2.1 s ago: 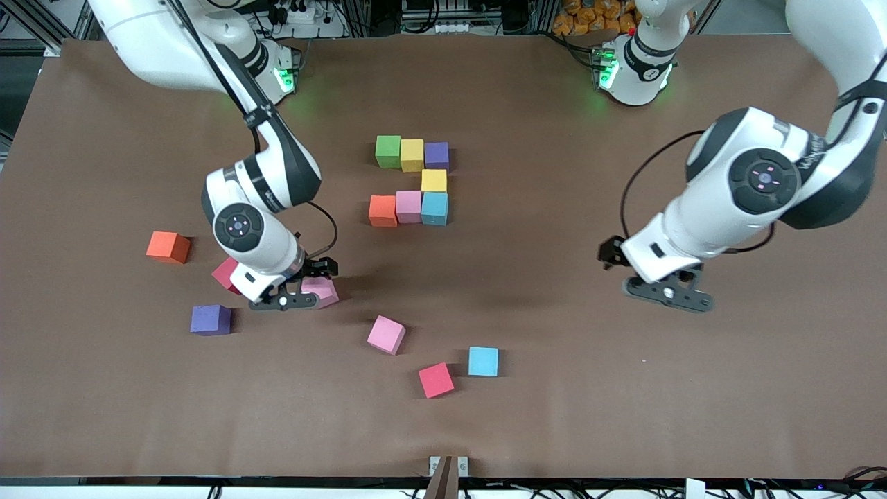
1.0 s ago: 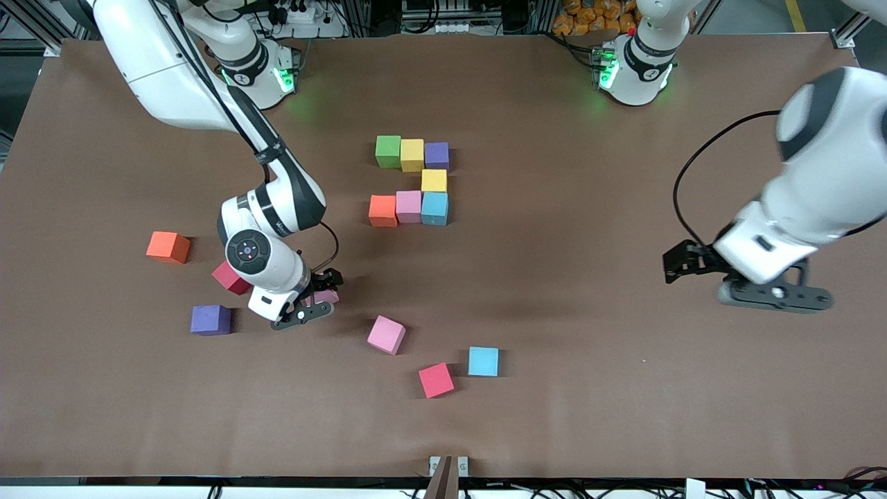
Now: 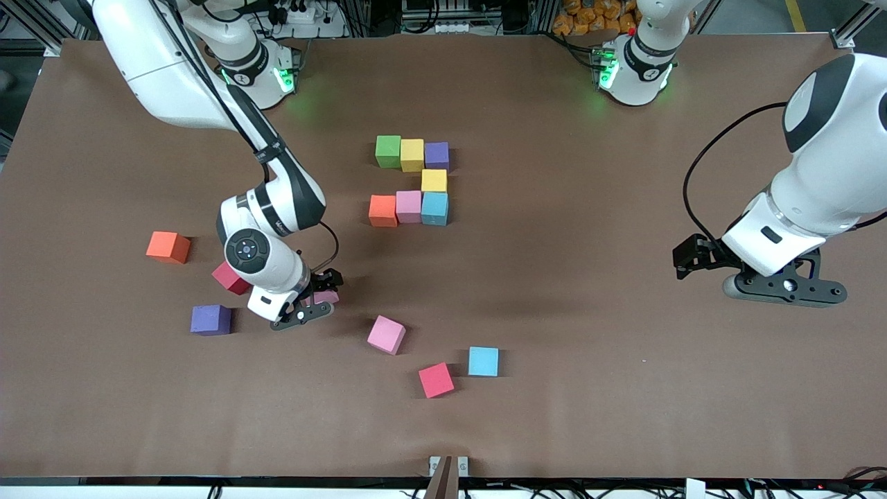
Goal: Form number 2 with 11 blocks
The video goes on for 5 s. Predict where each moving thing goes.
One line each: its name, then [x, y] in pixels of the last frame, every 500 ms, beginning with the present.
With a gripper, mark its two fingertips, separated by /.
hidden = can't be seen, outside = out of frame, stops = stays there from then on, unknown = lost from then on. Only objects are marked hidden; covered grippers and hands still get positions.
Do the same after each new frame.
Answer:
pink block: [320, 291] [321, 291] [325, 290] [359, 275] [372, 251] [377, 243] [378, 243] stops
robot's left gripper: [681, 275]/[737, 281] [667, 271]/[724, 280] [664, 270]/[721, 279] [669, 272]/[726, 280] [685, 274]/[744, 282] [674, 260]/[736, 267] [715, 253]/[779, 259] [733, 236]/[798, 240] [728, 232]/[792, 237] [722, 230]/[786, 236] [717, 228]/[779, 234]
robot's right gripper: [298, 300]/[334, 288] [301, 300]/[332, 289] [310, 296]/[332, 290] [346, 277]/[368, 274] [361, 250]/[382, 249] [366, 242]/[386, 242] [367, 242]/[388, 242] [369, 240]/[389, 241] [369, 240]/[390, 240] [369, 239]/[391, 239] [361, 236]/[396, 236]

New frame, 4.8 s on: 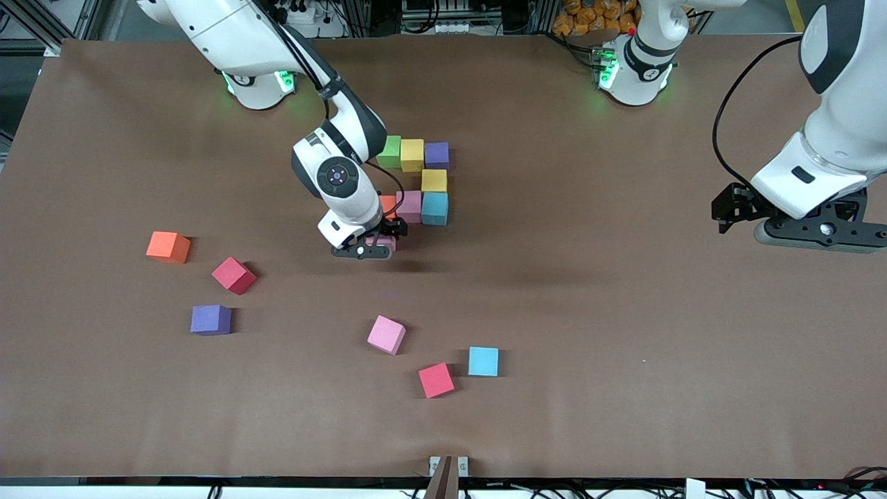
robot's left gripper: [723, 230]/[787, 236] [718, 228]/[775, 234] [709, 227]/[765, 233] [706, 226]/[762, 233] [705, 225]/[761, 232] [702, 224]/[758, 231] [681, 221]/[737, 230] [631, 228]/[685, 242] [548, 274]/[595, 300] [529, 323]/[566, 361] [506, 356]/[539, 393]
robot's right gripper: [361, 235]/[396, 236] [359, 240]/[395, 241] [346, 266]/[384, 269] [344, 307]/[382, 316] [351, 330]/[386, 343] [358, 333]/[391, 350] [359, 349]/[393, 363] [370, 343]/[406, 354] [357, 331]/[393, 342] [358, 330]/[393, 344] [363, 335]/[385, 344]

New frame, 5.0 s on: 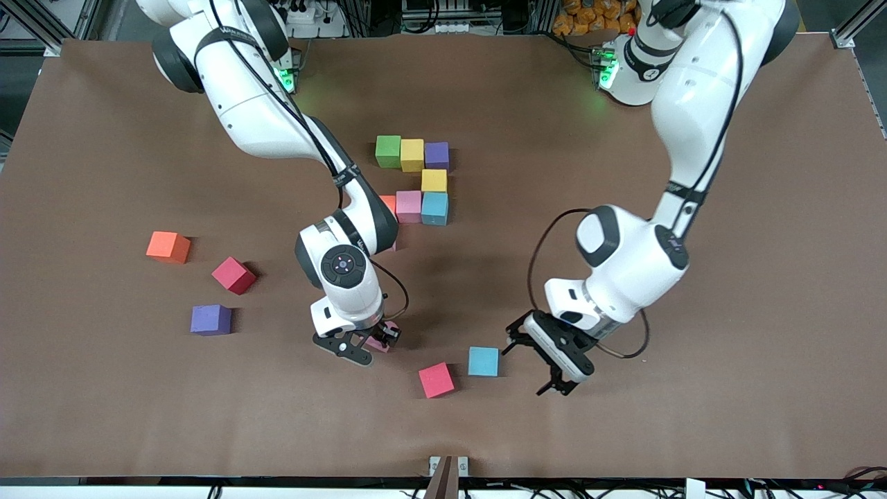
pink block: [380, 334] [384, 328] [387, 298] [381, 267] [379, 262] stops
robot's left gripper: [506, 356]/[539, 392] [497, 376]/[531, 405] [473, 372]/[510, 391] [493, 385]/[533, 397] [492, 378]/[532, 384] [457, 356]/[497, 367] [450, 356]/[492, 366] [450, 362]/[493, 372] [431, 331]/[467, 335] [416, 274]/[437, 269] [416, 240]/[425, 229]
robot's right gripper: [363, 335]/[385, 344] [368, 333]/[390, 341] [381, 300]/[402, 303] [373, 271]/[393, 270] [373, 272]/[393, 271] [373, 272]/[393, 270] [371, 271]/[392, 269] [371, 270]/[391, 268] [370, 270]/[390, 267] [369, 269]/[389, 267] [359, 268]/[395, 264]

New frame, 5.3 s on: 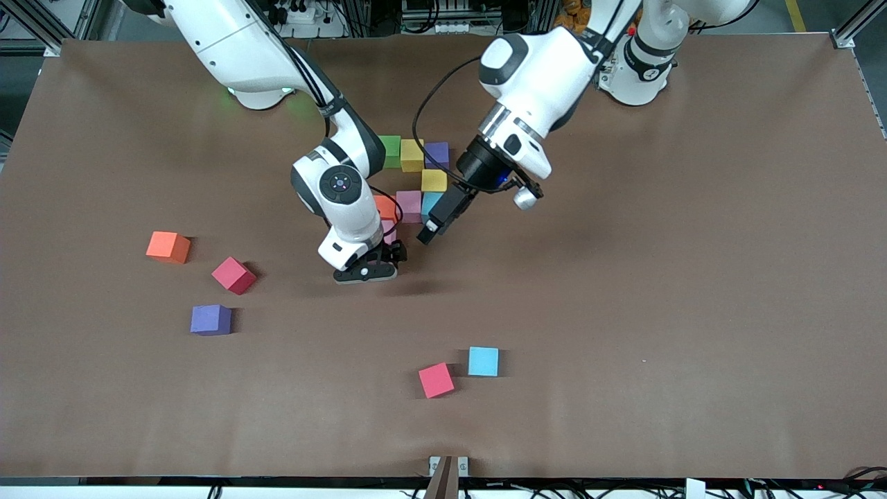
crimson block: [234, 276] [234, 276] hidden [234, 276] [234, 276] [236, 277] [237, 278] [237, 279] [240, 280] [244, 284] [251, 288]
robot's left gripper: [422, 243]/[434, 233] [454, 237]/[483, 234] [499, 227]/[541, 232] [525, 250]/[566, 262] [513, 305]/[553, 314] [492, 336]/[531, 347] [480, 351]/[520, 362] [469, 356]/[509, 365] [468, 360]/[508, 367] stops
robot's right gripper: [358, 270]/[395, 266] [332, 285]/[371, 284] [263, 290]/[303, 289] [226, 298]/[262, 279] [228, 290]/[259, 265] [218, 288]/[247, 262] [216, 288]/[245, 262] [215, 287]/[244, 261] [223, 284]/[242, 268] [227, 287]/[245, 272] [239, 294]/[254, 279]

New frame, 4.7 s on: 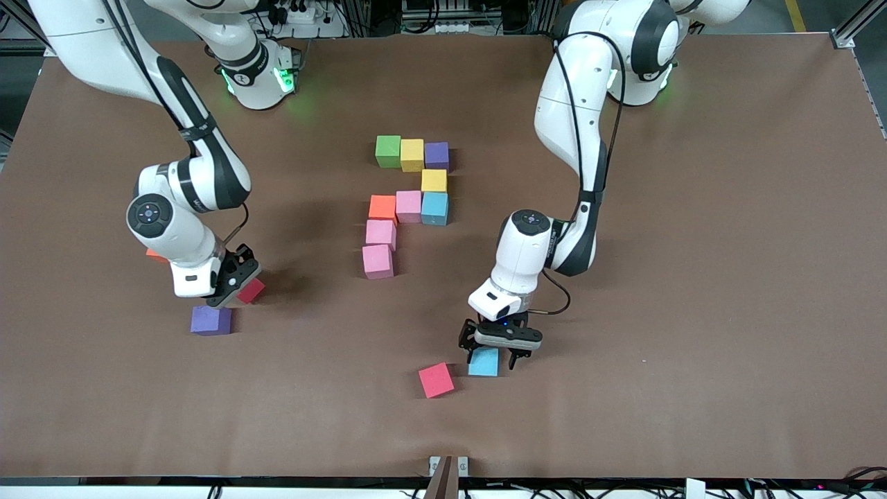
crimson block: [245, 286] [252, 288] [252, 288] [252, 288] [252, 288] [252, 288] [252, 288] [253, 288] [257, 288] [271, 288] [298, 284]
light blue block: [484, 362] [484, 362] [484, 362] [484, 362] [484, 362] [484, 362] [484, 362] [487, 363] [487, 364] [475, 366] [458, 357]
robot's left gripper: [469, 362]/[508, 367] [464, 364]/[503, 368] [464, 363]/[503, 367] [464, 362]/[502, 366] [467, 364]/[506, 369] [467, 365]/[506, 370] [468, 366]/[505, 370] [471, 368]/[502, 371] [474, 370]/[497, 373] [467, 372]/[489, 375] [443, 363]/[467, 367]
robot's right gripper: [233, 292]/[249, 277] [239, 294]/[254, 279] [239, 294]/[254, 279] [239, 294]/[254, 279] [239, 294]/[254, 279] [239, 294]/[254, 279] [239, 294]/[254, 279] [240, 293]/[255, 279] [242, 293]/[257, 279] [258, 292]/[273, 278] [283, 287]/[299, 274]

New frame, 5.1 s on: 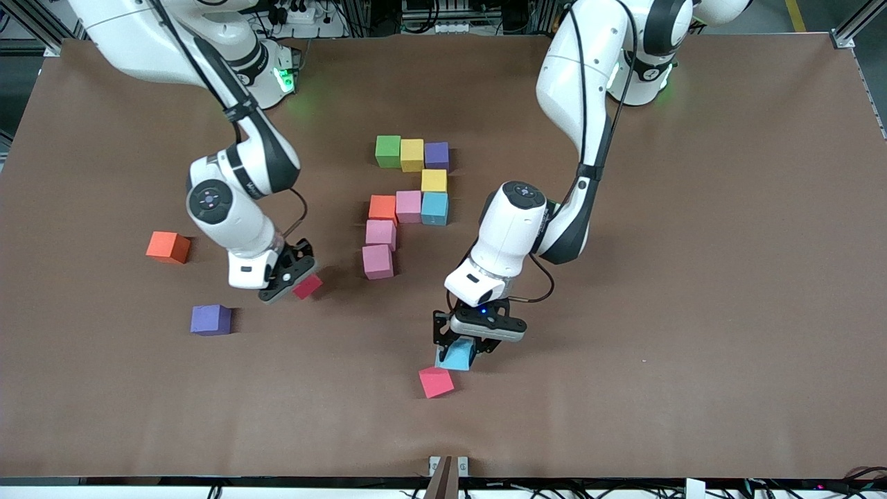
crimson block: [304, 283] [350, 269] [386, 262] [420, 257] [414, 258] [413, 256] [409, 256] [407, 257] stops
light blue block: [455, 355] [462, 339] [488, 329] [513, 319] [524, 323] [524, 321] [521, 319] stops
robot's left gripper: [442, 360]/[466, 364] [449, 343]/[474, 346] [482, 324]/[509, 331] [499, 317]/[524, 328] [510, 319]/[536, 331] [509, 317]/[535, 329] [506, 314]/[532, 327] stops
robot's right gripper: [289, 285]/[306, 272] [338, 268]/[356, 257] [383, 260]/[401, 250] [412, 259]/[426, 243] [413, 260]/[418, 241] [413, 261]/[415, 242] [409, 262]/[409, 243] [407, 262]/[408, 244] [406, 267]/[406, 249] stops

